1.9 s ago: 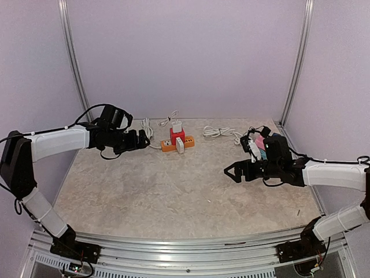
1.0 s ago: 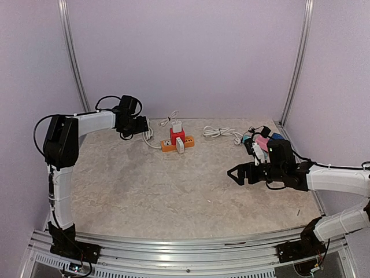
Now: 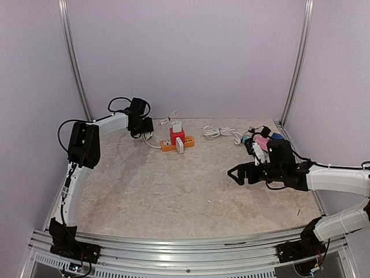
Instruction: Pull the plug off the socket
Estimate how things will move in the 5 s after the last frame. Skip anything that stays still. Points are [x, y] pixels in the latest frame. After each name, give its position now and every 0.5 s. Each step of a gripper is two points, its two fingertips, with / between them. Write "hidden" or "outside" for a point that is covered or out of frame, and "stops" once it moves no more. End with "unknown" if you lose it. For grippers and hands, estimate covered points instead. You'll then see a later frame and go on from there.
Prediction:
orange power strip with cord: [177, 144] [176, 145] [168, 152] [169, 170] [179, 188] [187, 199] [187, 199] [187, 199] [188, 199] [189, 199] [191, 199]
red cube socket adapter: [177, 136] [175, 137] [168, 144] [169, 159] [180, 177] [188, 190] [187, 192] [187, 192] [188, 191] [190, 191] [192, 190]
white square plug adapter: [180, 145] [180, 146] [179, 149] [183, 162] [195, 181] [202, 196] [201, 199] [201, 199] [201, 199] stops
white charger with bundled cable: [174, 124] [173, 125] [165, 132] [168, 148] [179, 166] [186, 179] [186, 181] [186, 181] [186, 181] stops
robot's left gripper: [140, 131]/[151, 129] [143, 136]/[148, 134] [145, 152]/[148, 151] [153, 173]/[155, 172] [167, 195]/[170, 194] [168, 205]/[178, 204] [147, 187]/[165, 188] [144, 190]/[159, 203] [167, 184]/[183, 199] [181, 187]/[195, 201] [181, 186]/[193, 196]
robot's right gripper: [228, 173]/[244, 169] [228, 173]/[244, 169] [229, 173]/[245, 169] [229, 172]/[245, 168] [230, 173]/[244, 169] [225, 184]/[237, 176] [218, 188]/[229, 176] [208, 205]/[217, 192] [203, 201]/[211, 189] [201, 201]/[207, 191] [201, 200]/[204, 194]

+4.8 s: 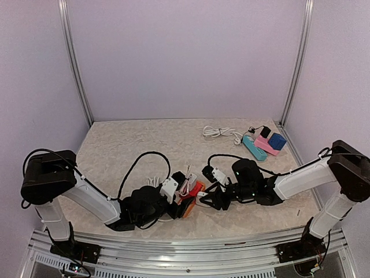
white square plug adapter: [203, 199] [205, 197] [205, 197] [205, 196] [206, 197] [208, 199] [212, 202] [216, 204] [218, 203] [218, 198] [211, 193]
white charger with bundled cable: [188, 181] [189, 179] [190, 177] [190, 176] [191, 177] [192, 179] [191, 177] [189, 174] [187, 174] stops
robot's left gripper: [180, 186]/[194, 198] [180, 187]/[189, 194] [180, 188]/[195, 200] [183, 183]/[197, 192] [184, 184]/[197, 193] [185, 186]/[198, 194] [188, 187]/[201, 196] [183, 183]/[196, 190] [178, 182]/[194, 191] [172, 182]/[194, 198] [160, 194]/[180, 216]
robot's right gripper: [200, 201]/[205, 193] [202, 197]/[203, 195] [202, 197]/[203, 195] [202, 197]/[203, 195] [203, 198]/[204, 195] [205, 200]/[206, 197] [208, 201]/[209, 198] [213, 204]/[214, 202] [215, 203]/[216, 201] [216, 198]/[217, 195] [213, 190]/[213, 186]

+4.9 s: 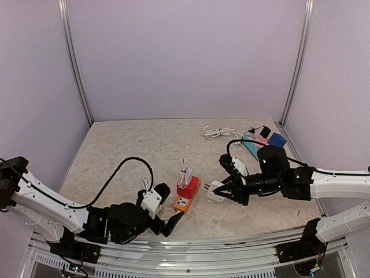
white square plug adapter: [216, 192] [197, 195] [190, 198] [188, 200] [185, 200] [185, 202] stops
robot's left gripper: [162, 193]/[184, 213] [175, 191]/[188, 216] [181, 198]/[188, 214] [184, 202]/[186, 207] [179, 201]/[180, 206] [180, 203]/[181, 208] [175, 196]/[179, 211] [162, 184]/[168, 197] [164, 185]/[169, 199] [170, 192]/[175, 205] [172, 195]/[176, 210]
robot's right gripper: [215, 192]/[216, 189] [195, 193]/[195, 189] [187, 200]/[187, 196] [187, 205]/[186, 195] [195, 202]/[193, 188] [194, 203]/[193, 193] [193, 202]/[193, 198] stops

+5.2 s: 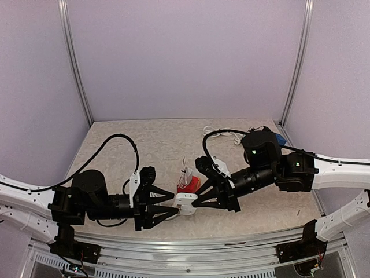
white square plug adapter: [185, 204] [181, 203] [172, 187] [143, 144] [126, 126] [135, 133] [136, 140] [136, 141] hidden hidden [136, 141]
robot's left gripper: [174, 196]/[178, 210] [180, 198]/[183, 207] [179, 197]/[180, 201] [129, 130]/[131, 130] [127, 128]/[129, 126] [136, 135]/[137, 133] [135, 142]/[139, 139] [122, 141]/[132, 132] [140, 140]/[156, 138] [166, 165]/[184, 170] [173, 169]/[190, 175]
robot's right gripper: [193, 204]/[192, 200] [188, 204]/[188, 200] [188, 204]/[186, 192] [201, 189]/[203, 162] [201, 188]/[206, 162] [203, 190]/[208, 165] [204, 189]/[210, 166] [207, 193]/[216, 171] [206, 197]/[217, 175] [197, 201]/[209, 179] [195, 197]/[207, 177]

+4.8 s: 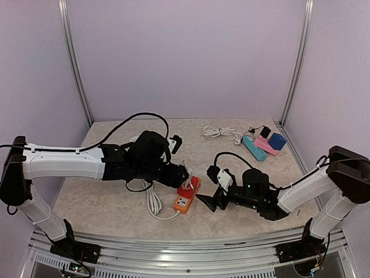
white charger with bundled cable: [186, 176] [185, 176] [185, 176] [184, 176] [184, 175] [182, 174] [180, 173] [177, 163] [154, 140] [121, 129] [116, 130]
robot's left gripper: [171, 170]/[188, 176] [173, 167]/[192, 174] [175, 170]/[191, 176] [177, 173]/[189, 178] [182, 174]/[188, 177] [180, 175]/[186, 177] [177, 171]/[183, 174] [175, 171]/[181, 173] [152, 143]/[158, 143] [113, 126]/[117, 123] [114, 132]/[117, 129]
robot's right gripper: [196, 196]/[209, 175] [192, 194]/[203, 174] [188, 194]/[198, 174] [189, 194]/[198, 176] [185, 191]/[192, 177] [185, 190]/[190, 177] [182, 187]/[187, 174] stops

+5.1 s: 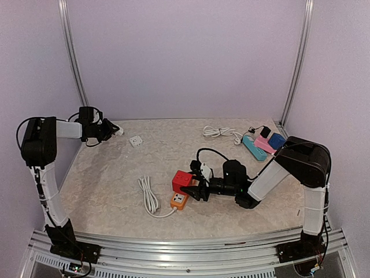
white charger with bundled cable: [116, 131] [118, 140] [117, 142] [117, 142] [117, 142] hidden hidden hidden hidden [117, 142] [117, 142]
robot's left gripper: [115, 132]/[118, 129] [117, 140]/[120, 136] [109, 145]/[118, 134] [103, 127]/[119, 117] [140, 142]/[160, 142] [166, 172]/[187, 179] [172, 173]/[194, 182] [177, 178]/[190, 184] [177, 182]/[190, 189] stops
robot's right gripper: [181, 188]/[187, 176] [181, 188]/[187, 176] [181, 188]/[187, 176] [184, 195]/[191, 180] [188, 197]/[196, 179] [199, 187]/[209, 170] [204, 182]/[216, 170] [203, 175]/[215, 166] [200, 177]/[208, 171] [193, 182]/[200, 176] [191, 181]/[198, 175]

